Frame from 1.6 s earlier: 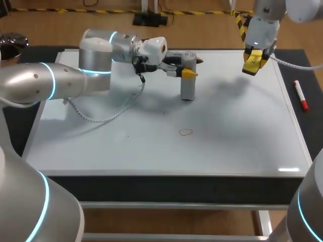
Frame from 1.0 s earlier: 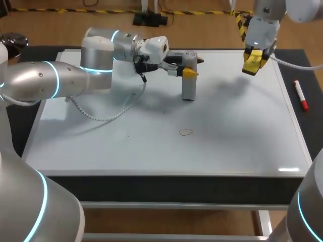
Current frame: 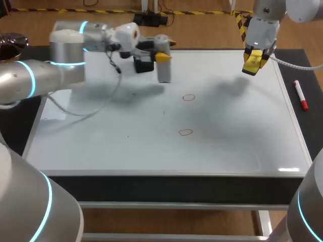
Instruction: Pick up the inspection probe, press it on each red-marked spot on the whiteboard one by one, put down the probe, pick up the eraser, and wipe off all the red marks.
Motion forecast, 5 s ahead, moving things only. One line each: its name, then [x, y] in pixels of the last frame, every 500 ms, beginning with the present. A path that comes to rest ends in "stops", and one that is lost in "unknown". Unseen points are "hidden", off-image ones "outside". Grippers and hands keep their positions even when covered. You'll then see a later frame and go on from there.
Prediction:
grey cylindrical inspection probe: [163, 58] [135, 59] [108, 60] [97, 61] stops
yellow whiteboard eraser: [253, 63] [253, 63] [253, 63] [246, 65] [220, 78] [196, 90] [183, 97] [182, 99] [191, 95] [205, 88] [219, 80]
robot's left gripper: [170, 49] [131, 43] [105, 48] [102, 49] stops
robot's right gripper: [255, 63] [255, 63] [255, 63] [254, 63] [217, 81] [189, 93] [180, 96] [181, 98] [187, 98] [200, 95] [217, 82]

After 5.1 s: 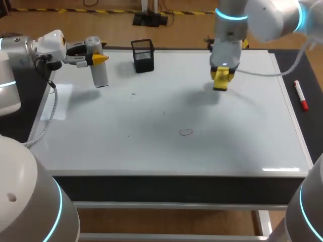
grey cylindrical inspection probe: [97, 62] [97, 62] [97, 62] [100, 64] [124, 76] [155, 91] [178, 103] [185, 109] [186, 111] [170, 100] [150, 86]
yellow whiteboard eraser: [222, 79] [233, 73] [244, 68] [251, 65] stops
robot's left gripper: [103, 49] [103, 49] [103, 49] [103, 49] [131, 66] [167, 83] [191, 95] [195, 101] [196, 102] [195, 102] [184, 88]
robot's right gripper: [223, 78] [245, 66] [252, 66] stops

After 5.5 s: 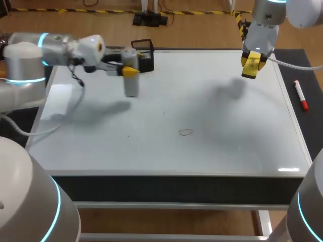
grey cylindrical inspection probe: [131, 73] [119, 72] [107, 72] [97, 71] stops
yellow whiteboard eraser: [251, 65] [249, 66] [246, 68] [239, 73] [215, 92] [192, 110] [184, 121] [179, 128] [179, 129] [184, 128] [194, 123]
robot's left gripper: [139, 63] [110, 57] [103, 58] stops
robot's right gripper: [252, 66] [252, 66] [252, 66] [239, 74] [208, 93] [193, 108] [185, 120] [178, 126] [179, 127] [182, 126] [193, 122]

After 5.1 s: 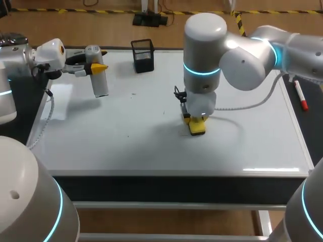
yellow whiteboard eraser: [196, 123] [197, 117] [185, 120] [177, 130] [180, 131] [193, 126] [206, 112] [214, 97] [213, 85] [207, 73] [202, 62]
robot's right gripper: [196, 121] [200, 112] [182, 119] [176, 130] [180, 128] [193, 124] [206, 116] [216, 94] [217, 92] [211, 75] [203, 61]

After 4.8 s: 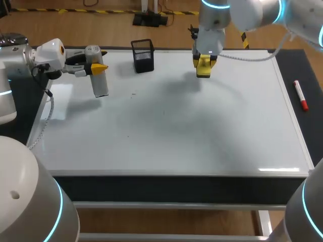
grey cylindrical inspection probe: [97, 71] [97, 71] [97, 71] [97, 71] [97, 71] [97, 71] [98, 70] [101, 62] [106, 54] [118, 40] [131, 27]
yellow whiteboard eraser: [204, 66] [199, 57] [198, 63] stops
robot's left gripper: [103, 59] [103, 59] [103, 59] [103, 59] [103, 59] [103, 59] [103, 59] [103, 58] [112, 39] [126, 15] [142, 4]
robot's right gripper: [204, 65] [199, 57] [198, 63] [199, 65] [204, 60] [222, 44] [238, 29] [243, 27] stops

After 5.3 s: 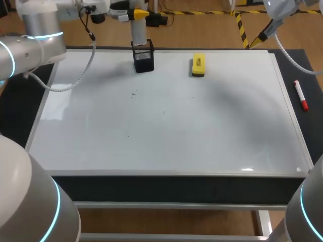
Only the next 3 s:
grey cylindrical inspection probe: [138, 19] [140, 23] [141, 30] [142, 36] [142, 41] [143, 43] [143, 44]
robot's left gripper: [145, 6] [148, 10] [147, 16] [147, 23] [148, 28] [148, 31] [148, 31]

